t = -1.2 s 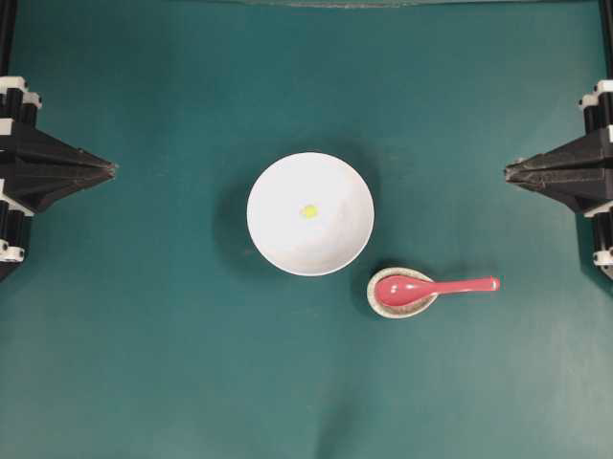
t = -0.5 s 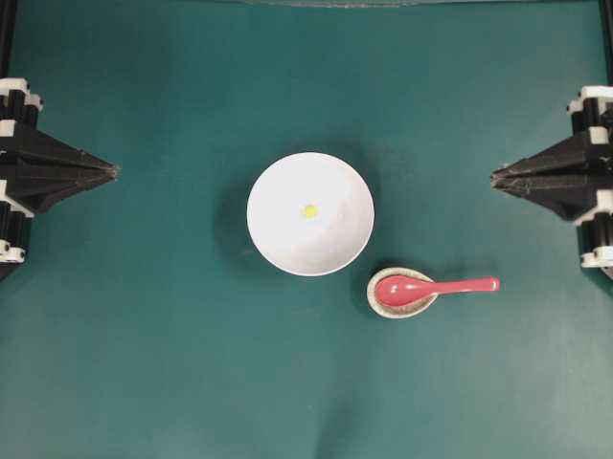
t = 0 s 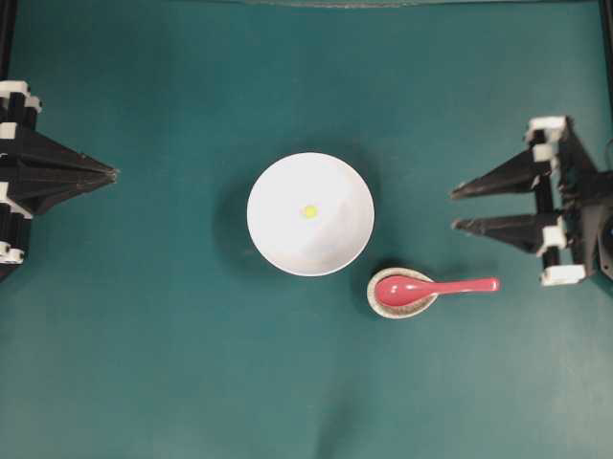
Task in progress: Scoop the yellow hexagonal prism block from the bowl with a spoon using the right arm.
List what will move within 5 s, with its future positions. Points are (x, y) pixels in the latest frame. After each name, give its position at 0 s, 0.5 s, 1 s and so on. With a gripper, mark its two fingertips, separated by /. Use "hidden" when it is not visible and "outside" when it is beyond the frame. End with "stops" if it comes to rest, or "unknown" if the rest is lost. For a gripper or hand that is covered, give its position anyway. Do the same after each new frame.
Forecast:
red spoon: (429, 289) (429, 289) (429, 289) (429, 289) (429, 289) (429, 289) (429, 289) (428, 291) (414, 264) (387, 220) (361, 200)
robot's right gripper: (465, 239)/(459, 181) (447, 261)/(442, 209) (446, 289)/(443, 241) (454, 308)/(451, 260) (452, 306)/(450, 259) (455, 312)/(452, 265) (455, 307)/(453, 269) (453, 307)/(450, 273) (446, 284)/(444, 248) (416, 219)/(419, 186) (378, 210)/(382, 178)

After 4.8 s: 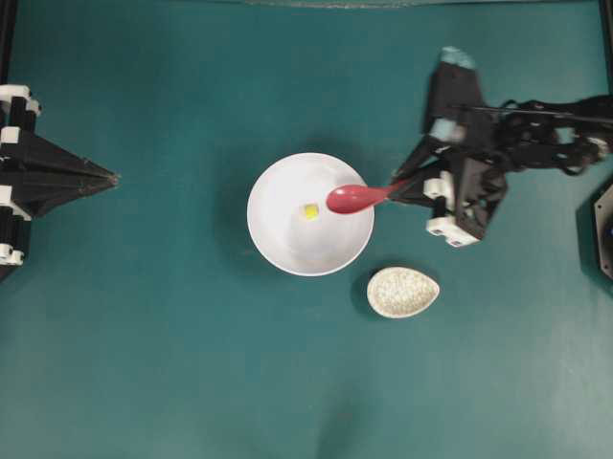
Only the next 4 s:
red spoon: (369, 195) (351, 207) (348, 206) (326, 209) (309, 201) (303, 195) (307, 188) (321, 184) (335, 180)
yellow hexagonal block: (309, 211) (309, 211) (307, 212) (288, 211) (273, 204) (269, 198) (271, 189) (284, 184) (296, 179)
robot's right gripper: (394, 203)/(399, 171) (370, 214)/(373, 183) (365, 215)/(370, 184) (340, 215)/(344, 184) (321, 206)/(326, 175) (316, 202)/(321, 170) (334, 197)/(337, 161) (364, 199)/(367, 159) (363, 198)/(366, 158)

